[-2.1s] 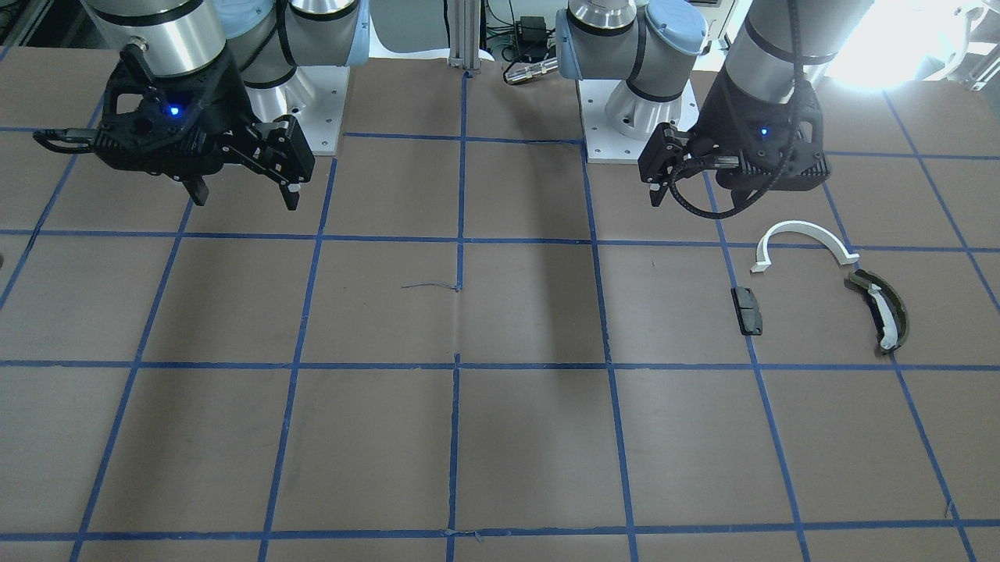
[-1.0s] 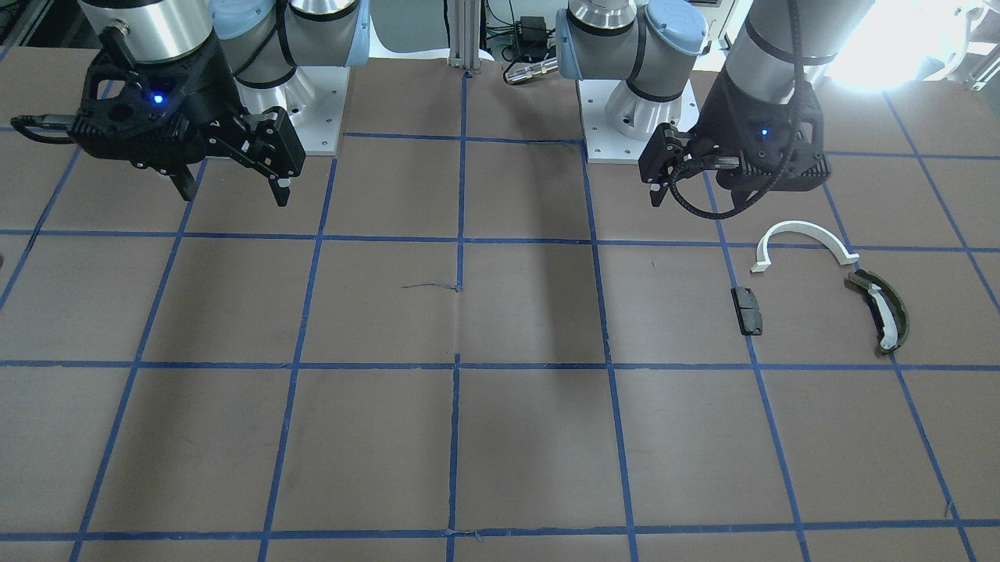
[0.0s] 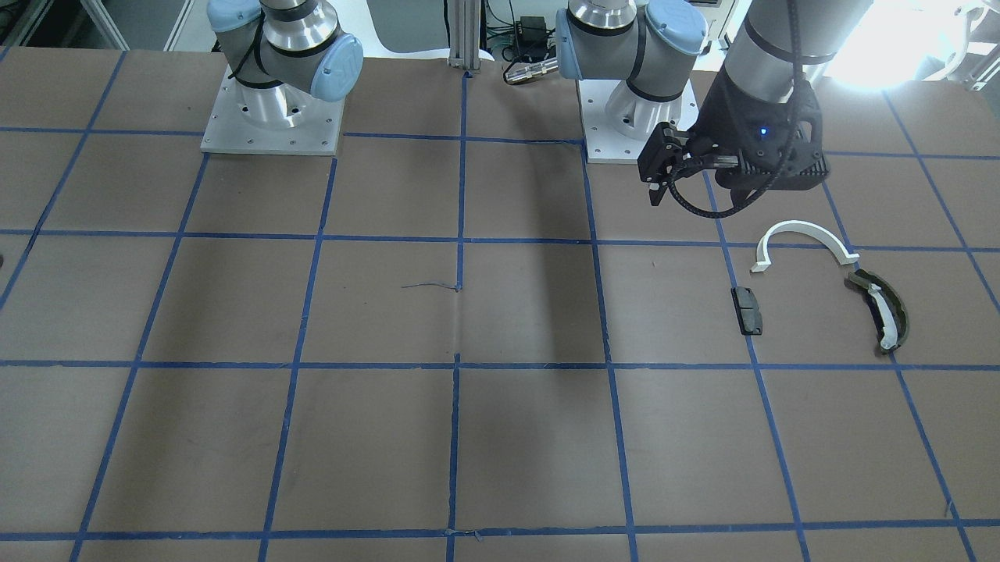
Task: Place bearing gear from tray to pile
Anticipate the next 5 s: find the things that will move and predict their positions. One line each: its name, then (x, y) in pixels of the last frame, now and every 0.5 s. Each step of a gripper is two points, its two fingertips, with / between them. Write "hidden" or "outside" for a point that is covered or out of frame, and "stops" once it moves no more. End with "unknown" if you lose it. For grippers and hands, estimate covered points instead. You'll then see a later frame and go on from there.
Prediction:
robot's right gripper: outside outside outside outside outside outside outside outside outside outside (61, 365)/(43, 378)

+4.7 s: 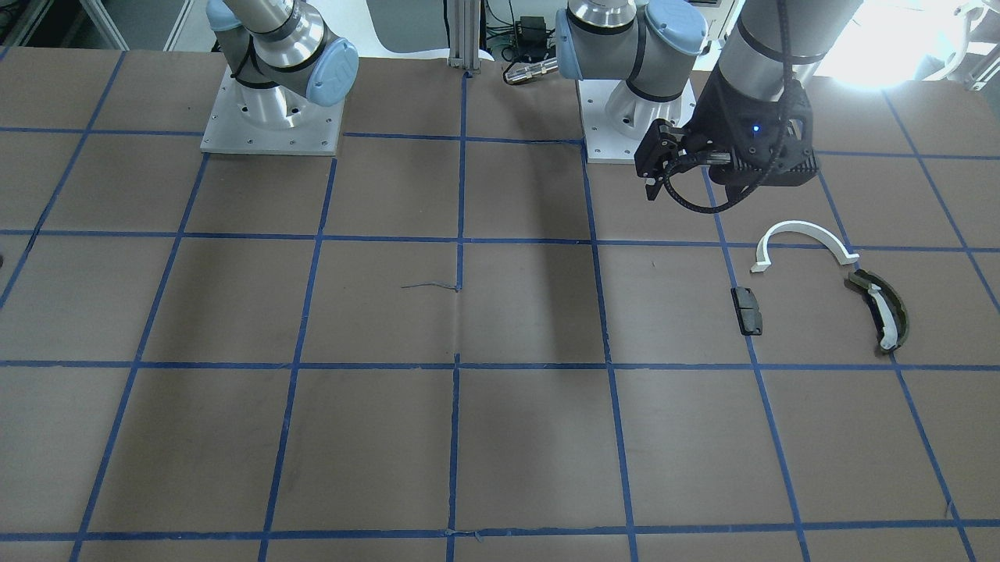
robot's left gripper: (725, 196)/(652, 196) (724, 197)/(652, 196) (724, 197)/(652, 196) (725, 197)/(652, 197) (725, 198)/(652, 197) (724, 202)/(651, 201) (675, 270)/(604, 266) (571, 342)/(506, 337) (516, 380)/(456, 376) (500, 374)/(446, 371) (492, 371)/(452, 370)
robot's right gripper: outside (130, 372)/(112, 385) (335, 367)/(318, 373) (460, 365)/(444, 366) (467, 365)/(444, 368) (408, 331)/(340, 339) (275, 256)/(195, 260) (32, 259)/outside outside outside outside

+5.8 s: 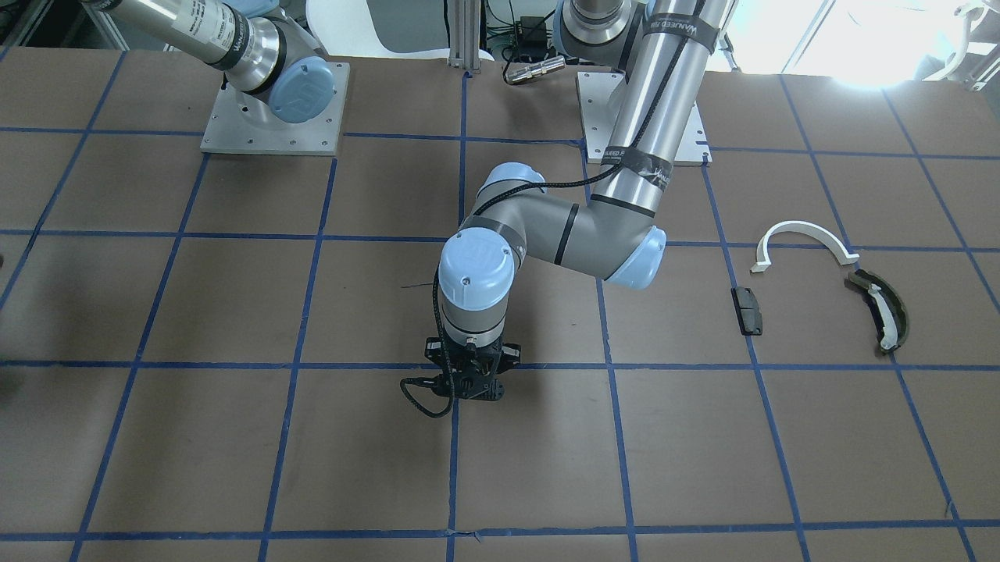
robot's left gripper: (498, 377)/(482, 375) (677, 362)/(660, 359) (827, 334)/(812, 331) (841, 314)/(828, 312) (829, 318)/(815, 316) (854, 338)/(812, 331) (826, 352)/(777, 343) (710, 358)/(656, 356) (563, 361)/(511, 368) (499, 355)/(446, 362) (488, 342)/(444, 347)
robot's right gripper: outside outside outside (245, 361)/(228, 364) (412, 340)/(397, 340) (466, 347)/(452, 346) (453, 356)/(409, 356) (359, 285)/(284, 285) (304, 186)/(224, 185) (295, 181)/(215, 178) (295, 184)/(214, 181)

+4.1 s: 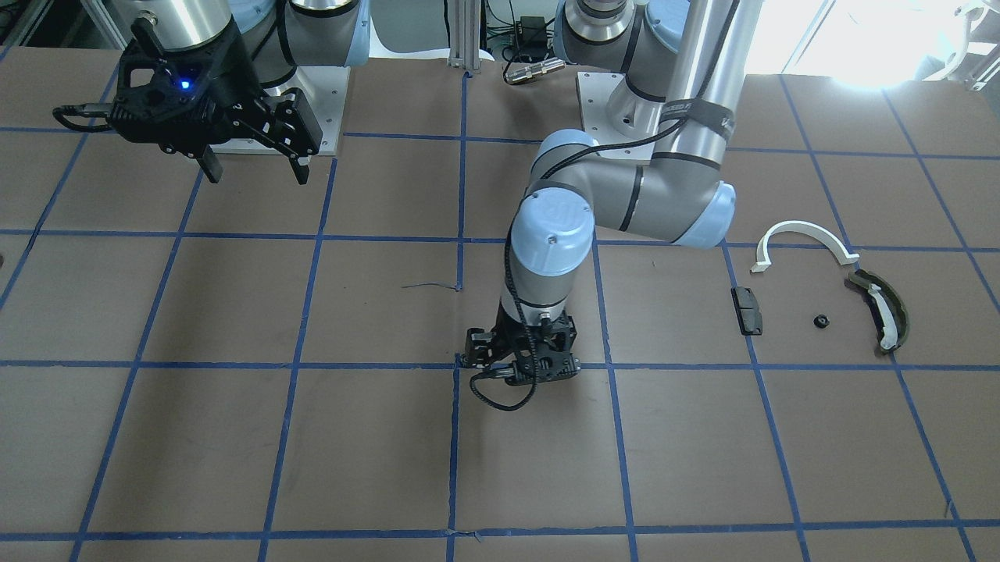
robot's left gripper: (539, 364)/(488, 371) (494, 349)/(442, 356) (485, 344)/(444, 349) (483, 355)/(442, 360) (484, 355)/(446, 359) (474, 359)/(457, 360) (482, 365)/(468, 366) (590, 371)/(575, 372) (737, 342)/(722, 341) (798, 313)/(785, 311) (816, 298)/(803, 297)
robot's right gripper: (302, 182)/(223, 180) (295, 183)/(215, 180) (296, 185)/(215, 182) (295, 187)/(214, 185) (287, 190)/(205, 187) (282, 186)/(199, 183) (282, 185)/(197, 182) (283, 185)/(199, 182) (289, 186)/(206, 184) stops

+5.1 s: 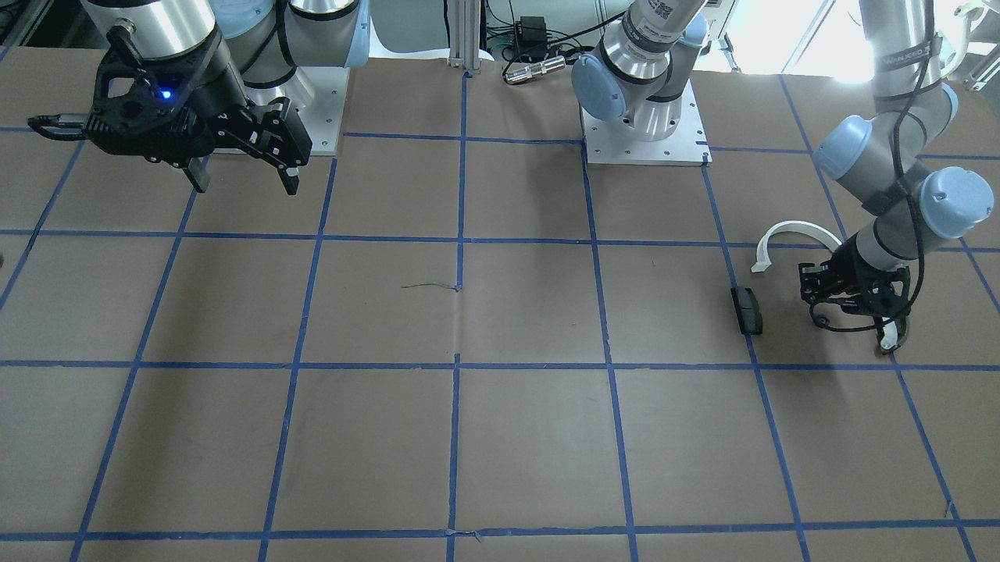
robot's left gripper: (816, 298)/(803, 297) (817, 305)/(805, 304) (817, 316)/(804, 315) (816, 318)/(802, 317) (834, 326)/(806, 323) (810, 335)/(757, 334) (721, 249)/(654, 252) (702, 182)/(634, 181) (729, 172)/(654, 170) (738, 171)/(662, 171) (740, 174)/(664, 174)

